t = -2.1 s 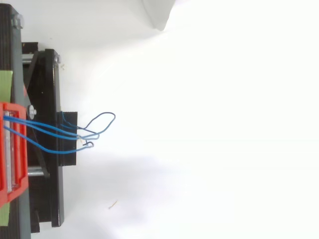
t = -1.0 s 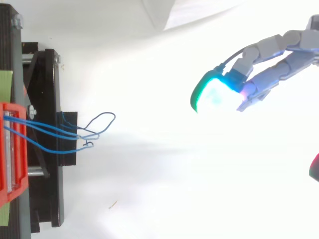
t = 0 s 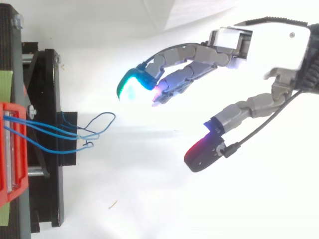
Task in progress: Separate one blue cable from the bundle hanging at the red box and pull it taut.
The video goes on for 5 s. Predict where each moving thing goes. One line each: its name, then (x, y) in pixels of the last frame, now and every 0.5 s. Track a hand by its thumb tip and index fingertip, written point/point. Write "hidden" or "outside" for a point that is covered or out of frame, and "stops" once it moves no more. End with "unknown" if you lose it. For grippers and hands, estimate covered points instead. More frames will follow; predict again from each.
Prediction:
blue cable with white tie: (62, 131) (62, 131) (62, 131) (62, 131) (62, 132) (63, 132) (63, 133) (63, 134) (67, 140) (71, 138) (76, 129)
long looped blue cable: (71, 135) (71, 135) (71, 135) (71, 135) (71, 136) (72, 137) (72, 138) (74, 140) (78, 147) (84, 146) (90, 139)
blue cable with hooked end: (52, 148) (52, 148) (52, 148) (52, 148) (52, 148) (53, 149) (53, 149) (55, 151) (59, 157) (64, 156) (70, 147)
robot hand with glowing fingertips: (182, 161)/(126, 108) (172, 153)/(120, 96) (154, 157)/(108, 103) (125, 172)/(77, 124) (110, 177)/(64, 135) (107, 179)/(62, 141) (104, 181)/(61, 148) (102, 183)/(62, 156) (102, 185)/(76, 167) (105, 183)/(85, 168) (111, 171)/(95, 159)

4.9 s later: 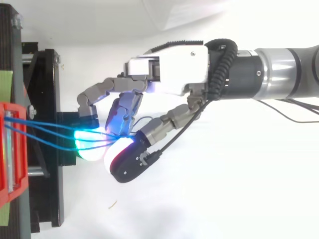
blue cable with white tie: (75, 130) (81, 125) (89, 115) (101, 108) (104, 96) (105, 90) (106, 91) (105, 97) (104, 100) (98, 101) (95, 103)
long looped blue cable: (89, 140) (94, 135) (99, 127) (107, 126) (108, 115) (107, 110) (106, 108) (104, 108) (103, 109) (101, 109) (99, 108)
blue cable with hooked end: (69, 148) (75, 142) (81, 137) (91, 138) (92, 132) (94, 131) (96, 133) (96, 135) (94, 138) (93, 145) (97, 144)
robot hand with glowing fingertips: (110, 173)/(93, 161) (119, 163)/(102, 152) (123, 156)/(105, 145) (131, 159)/(116, 151) (126, 135)/(110, 136) (121, 133)/(108, 136) (125, 146)/(109, 141) (137, 165)/(109, 146) (125, 154)/(109, 146) (132, 160)/(111, 144) (120, 122)/(103, 139)

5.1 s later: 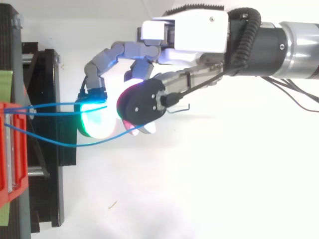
blue cable with white tie: (94, 103) (89, 109) (91, 108) (92, 96) (91, 88) (92, 70) (93, 63) (95, 63) (96, 66) (95, 67) (99, 69)
long looped blue cable: (99, 109) (94, 116) (96, 115) (98, 114) (97, 109) (95, 93) (95, 86) (97, 82) (97, 86) (96, 90) (101, 100)
blue cable with hooked end: (98, 142) (46, 162) (59, 160) (48, 170) (49, 168) (52, 167) (51, 167) (49, 168) stops
robot hand with glowing fingertips: (115, 111)/(101, 138) (143, 172)/(102, 144) (112, 118)/(99, 142) (117, 132)/(97, 141) (120, 132)/(98, 136) (124, 109)/(102, 111) (129, 102)/(106, 98) (135, 90)/(113, 86) (130, 79)/(110, 84) (122, 76)/(104, 88) (130, 93)/(116, 94)

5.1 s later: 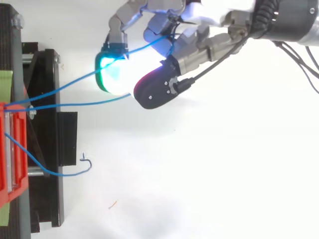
blue cable with white tie: (100, 70) (102, 69) (103, 69) (104, 77) (104, 86) (102, 86) (101, 87) (99, 90) (98, 95) (98, 99) (101, 97)
long looped blue cable: (102, 102) (105, 104) (109, 107) (109, 110) (109, 114) (107, 113) (105, 113) (102, 118) (90, 127) (69, 140) (70, 147)
robot hand with glowing fingertips: (132, 97)/(119, 95) (138, 113)/(123, 106) (145, 129)/(127, 116) (145, 132)/(126, 119) (135, 122)/(125, 119) (133, 121)/(122, 118) (131, 119)/(119, 117) (130, 122)/(117, 121) (134, 132)/(117, 126) (143, 149)/(119, 129) (138, 144)/(115, 131)

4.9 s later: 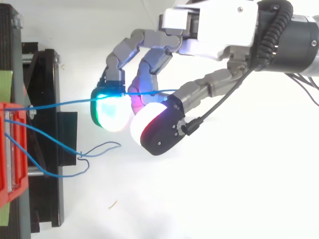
blue cable with white tie: (100, 99) (104, 91) (101, 92) (103, 83) (102, 82) (99, 76) (99, 82) (102, 101) (106, 121) (108, 117) (110, 106)
robot hand with glowing fingertips: (139, 144)/(115, 131) (136, 142)/(113, 128) (143, 137)/(120, 125) (144, 116)/(121, 110) (140, 91)/(122, 98) (126, 60)/(113, 89) (117, 60)/(111, 86) (121, 84)/(118, 100) (127, 109)/(124, 119) (132, 121)/(129, 127) (138, 128)/(134, 132)

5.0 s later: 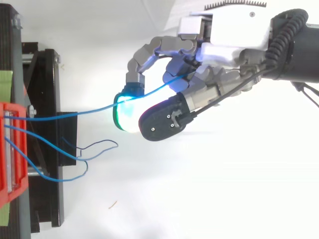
blue cable with white tie: (110, 106) (110, 110) (108, 113) (107, 114) (108, 121) (108, 123) (108, 123) (110, 127) (112, 128) (117, 127) (117, 128)
robot hand with glowing fingertips: (138, 128)/(134, 132) (140, 127)/(129, 127) (140, 125)/(125, 123) (135, 121)/(126, 125) (134, 124)/(129, 130) (135, 128)/(131, 134) (136, 130)/(131, 135) (136, 135)/(131, 139) stops

